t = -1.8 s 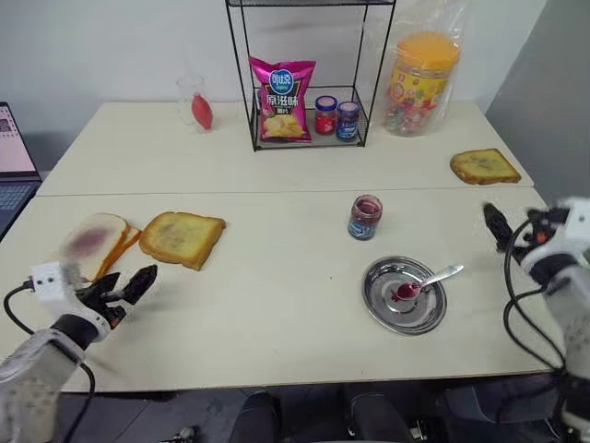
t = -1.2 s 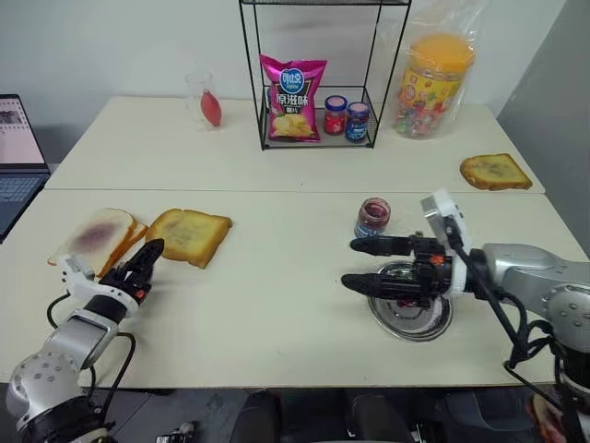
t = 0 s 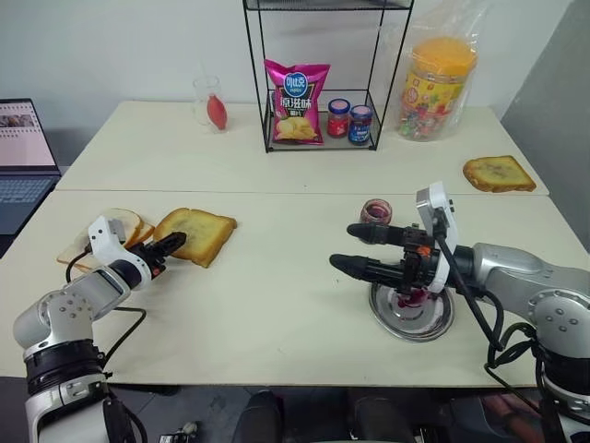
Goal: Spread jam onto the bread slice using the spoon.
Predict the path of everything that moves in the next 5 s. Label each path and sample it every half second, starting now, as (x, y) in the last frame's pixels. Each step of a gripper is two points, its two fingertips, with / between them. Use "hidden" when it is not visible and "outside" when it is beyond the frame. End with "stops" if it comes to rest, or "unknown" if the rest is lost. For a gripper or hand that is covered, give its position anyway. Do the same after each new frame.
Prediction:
toasted bread slice: (195, 236) (215, 247) (237, 262) (258, 284) (275, 276) (296, 273) (298, 274) (299, 274) (296, 274) stops
metal spoon: (432, 289) (434, 290) (436, 292) (439, 293) (450, 295) (444, 291) (439, 289) (440, 289) (438, 287) stops
left gripper: (185, 234)/(183, 242) (201, 241)/(199, 246) (218, 251)/(216, 256) (240, 266)/(238, 270) (267, 254)/(265, 257) (290, 247)/(288, 251) (260, 245)/(269, 258) (259, 239)/(268, 266) (294, 235)/(295, 274) (322, 232)/(318, 281) (322, 231)/(319, 280)
right gripper: (329, 259)/(347, 229) (331, 256)/(348, 226) (333, 254)/(350, 225) (336, 252)/(354, 223) (336, 252)/(356, 224) (339, 259)/(359, 229) (356, 268)/(376, 241) (398, 267)/(416, 256) (426, 259)/(438, 267) (450, 252)/(454, 275) (452, 263)/(454, 274)

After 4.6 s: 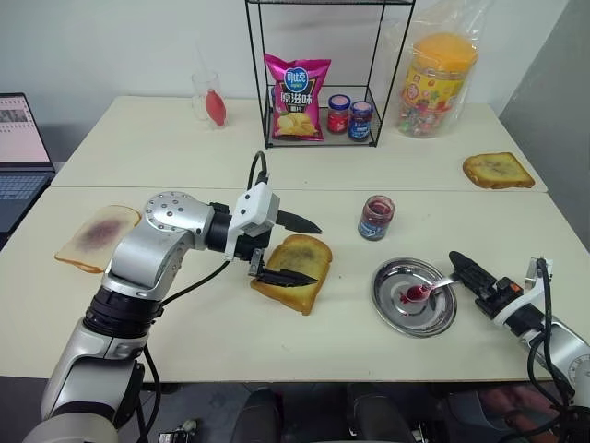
metal spoon: (436, 285) (436, 282) (431, 264) (412, 225) (394, 190) (379, 204) (387, 196) (395, 192) (399, 192) (404, 187) (349, 195)
left gripper: (322, 232)/(318, 281) (321, 231)/(318, 279) (316, 229)/(318, 274) (313, 219)/(325, 260) (311, 210)/(331, 246) (312, 209)/(333, 245) (315, 203)/(336, 239) (314, 198)/(335, 234) (314, 195)/(334, 231) (312, 193)/(331, 231) (267, 218)/(281, 260)
right gripper: (451, 253)/(454, 275) (452, 260)/(454, 271) (445, 241)/(447, 251) (420, 201)/(423, 211) (396, 166)/(399, 175) (369, 190)/(373, 198) (387, 179)/(391, 187) (403, 172)/(406, 182) (412, 170)/(415, 181) (421, 166)/(423, 176) (362, 167)/(366, 177)

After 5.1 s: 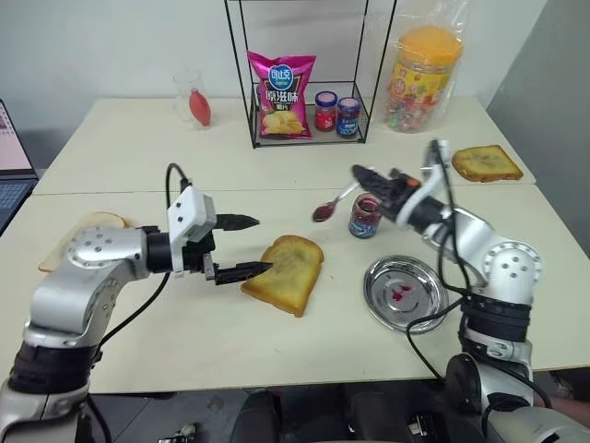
metal spoon: (340, 197) (293, 238) (290, 243) (287, 241) (291, 241) (296, 238) (294, 251) (305, 229) (316, 224) (386, 248) (442, 275)
left gripper: (260, 222)/(274, 265) (239, 270)/(258, 311) (238, 269)/(258, 308) (245, 270)/(264, 311) (245, 277)/(263, 318) (244, 278)/(262, 318) (243, 278)/(262, 318) (244, 275)/(262, 316) (246, 231)/(255, 274) (311, 249)/(305, 296) (360, 263)/(348, 310)
right gripper: (353, 167)/(357, 177) (290, 210)/(295, 219) (280, 220)/(286, 226) (282, 214)/(288, 222) (288, 215)/(293, 223) (294, 212)/(299, 220) (292, 225)/(297, 233) (305, 205)/(310, 213) (317, 195)/(323, 204) (397, 223)/(401, 234) (461, 255)/(463, 268)

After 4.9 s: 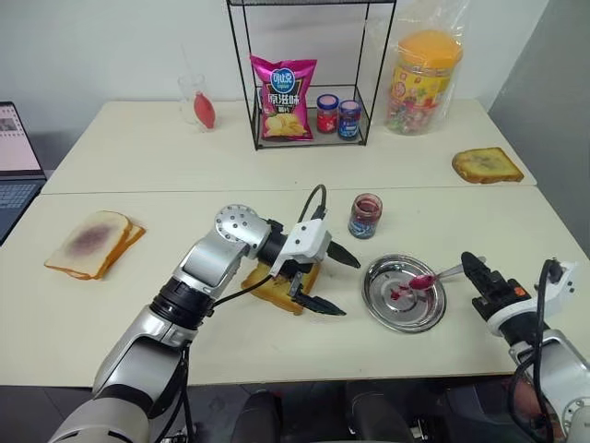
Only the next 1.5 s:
metal spoon: (444, 273) (435, 283) (432, 290) (432, 290)
left gripper: (360, 267)/(347, 314) (356, 249)/(349, 295) (347, 239)/(343, 284) (340, 231)/(337, 275)
right gripper: (464, 253)/(465, 266) (452, 262)/(455, 278) (445, 261)/(450, 284) (446, 258)/(452, 284)

